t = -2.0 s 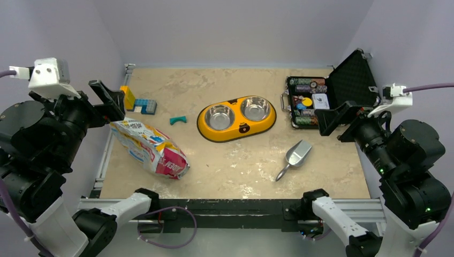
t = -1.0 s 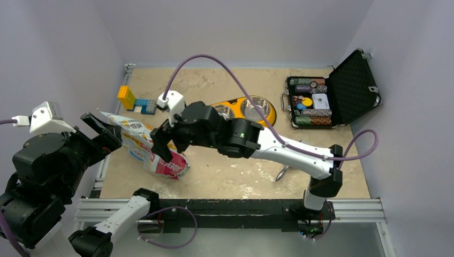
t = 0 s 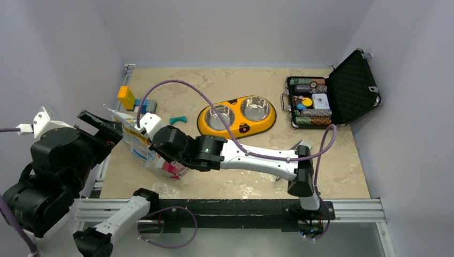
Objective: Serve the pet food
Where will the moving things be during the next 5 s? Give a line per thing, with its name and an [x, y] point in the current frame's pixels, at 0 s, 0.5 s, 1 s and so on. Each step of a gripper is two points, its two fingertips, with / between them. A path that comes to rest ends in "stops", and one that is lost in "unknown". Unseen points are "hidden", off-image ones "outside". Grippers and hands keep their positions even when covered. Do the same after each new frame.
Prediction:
printed pet food bag: [150, 145] [180, 156] [198, 161] stops
robot's left gripper: [103, 142]/[121, 122] [144, 150]/[156, 128] [172, 149]/[175, 138] [173, 145]/[174, 145] [175, 146]/[175, 145] [177, 145]/[177, 144] [177, 144]/[177, 144] [178, 144]/[178, 143] [178, 143]/[178, 143] [179, 144]/[179, 144] [179, 149]/[181, 143]
robot's right gripper: [161, 144]/[161, 144] [205, 147]/[205, 147] [223, 156]/[223, 156] [192, 156]/[199, 143] [187, 168]/[190, 156] [191, 155]/[195, 146] [201, 146]/[205, 138] [198, 148]/[202, 139] [197, 150]/[200, 143] stops

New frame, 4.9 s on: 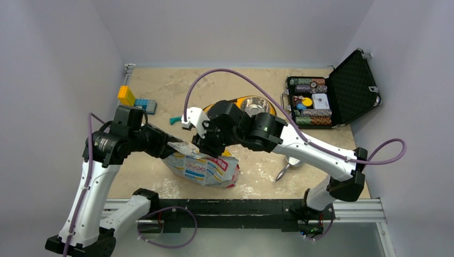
robot's left gripper: [179, 148]/[181, 141] [182, 152]/[182, 150] [182, 152]/[182, 150] [183, 150]/[183, 149] [184, 147]/[184, 147] [182, 150]/[184, 144] [180, 151]/[182, 145] [182, 148]/[182, 148] [179, 151]/[179, 151] [140, 153]/[148, 141] [174, 154]/[179, 141]
robot's right gripper: [200, 152]/[202, 144] [194, 155]/[196, 148] [194, 157]/[195, 152] [196, 153]/[196, 151] [198, 148]/[198, 146] [200, 141]/[200, 141] [200, 145]/[200, 144] [196, 147]/[197, 143] [194, 151]/[194, 150] [187, 147]/[187, 147] [189, 140]/[189, 140]

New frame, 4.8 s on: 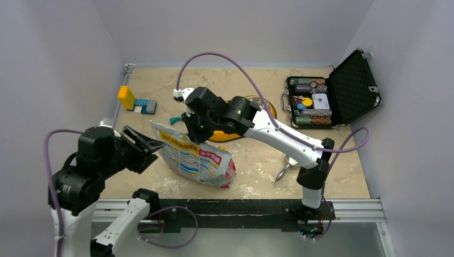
printed pet food bag: [194, 156] [196, 158] [198, 160] [198, 160] [197, 162] [195, 163] [194, 163] [193, 162] [177, 159] [172, 153] [178, 151]
robot's left gripper: [158, 154]/[165, 142] [185, 140]/[186, 126] [183, 148]/[185, 135] [188, 147]/[190, 140] [189, 155]/[189, 155] [185, 159]/[185, 159] [184, 163]/[187, 155] [183, 154]/[185, 148] [159, 151]/[159, 151] [146, 141]/[146, 141] [157, 133]/[157, 133]
robot's right gripper: [190, 139]/[190, 139] [189, 141]/[189, 141] [189, 140]/[189, 140] [190, 140]/[190, 140] [188, 141]/[188, 141] [186, 144]/[186, 144] [185, 146]/[185, 146] [186, 146]/[186, 146] [182, 135]/[182, 135] [188, 129]/[188, 129] [194, 131]/[194, 131]

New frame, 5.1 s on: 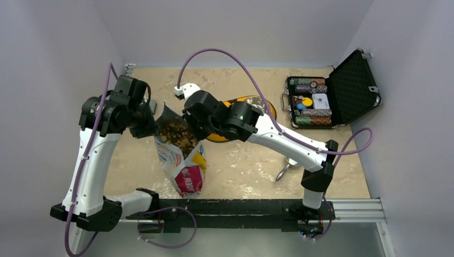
printed pet food bag: [180, 151] [181, 153] [180, 153] [169, 147] [167, 148] [170, 149] [173, 152] [174, 154] [162, 150] [150, 140] [164, 146]
robot's left gripper: [156, 133]/[157, 132] [154, 140]/[166, 135] [151, 141]/[158, 137] [142, 127]/[142, 127] [143, 129]/[143, 129] [171, 129]/[171, 129] [165, 130]/[165, 130] [156, 140]/[162, 139] [139, 125]/[139, 125] [119, 108]/[119, 108] [166, 133]/[166, 133]
robot's right gripper: [192, 130]/[192, 130] [190, 131]/[190, 131] [189, 131]/[189, 131] [180, 133]/[180, 133] [190, 132]/[190, 132] [203, 138]/[210, 135] [193, 129]/[198, 126] [193, 127]/[193, 127] [175, 121]/[175, 121] [161, 112]/[161, 112] [208, 134]/[222, 130]

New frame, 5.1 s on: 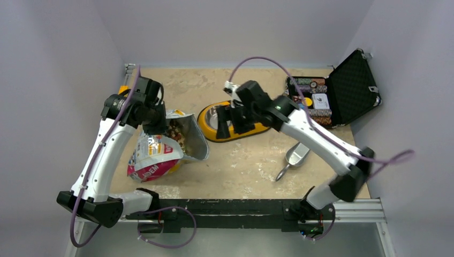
printed pet food bag: [167, 148] [173, 150] [180, 152] [181, 153] stops
metal scoop: [295, 158] [295, 158] [295, 158] [291, 149] [281, 141] [246, 150] [222, 157] [223, 157] [220, 153] stops
robot's left gripper: [167, 133]/[167, 133] [206, 150]/[206, 150] [195, 141]/[195, 141] [189, 144]/[189, 144] [193, 146]/[193, 146] [199, 146]/[199, 146] stops
robot's right gripper: [217, 137]/[233, 131] [258, 154]/[277, 155] [276, 168]/[292, 180] [273, 167]/[279, 174] [271, 158]/[274, 159] [263, 189]/[266, 187] [242, 177]/[244, 174] [244, 170]/[247, 168] [235, 162]/[238, 160] [230, 169]/[234, 167] [230, 168]/[235, 168]

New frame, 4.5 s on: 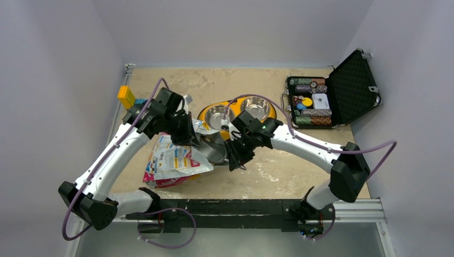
metal scoop: [217, 153] [218, 154] [219, 154] [216, 153] [208, 149] [204, 148] [210, 150] [216, 151] [221, 154] [202, 150] [202, 150]
robot's left gripper: [200, 145]/[200, 145] [199, 146]/[199, 146] [199, 147]/[199, 147] [200, 146]/[200, 146] [205, 147]/[205, 147] [202, 147]/[202, 147] [191, 144]/[191, 144] [187, 144]/[187, 144] [195, 145]/[195, 145] [201, 148]/[201, 148] [194, 146]/[194, 146]
robot's right gripper: [231, 169]/[235, 167] [230, 168]/[235, 168] [232, 168]/[234, 168] [238, 162]/[241, 162] [221, 158]/[225, 156] [208, 160]/[211, 158] [233, 166]/[234, 165] [236, 166]/[237, 164] [244, 165]/[246, 163] [208, 159]/[211, 156] [213, 160]/[215, 159]

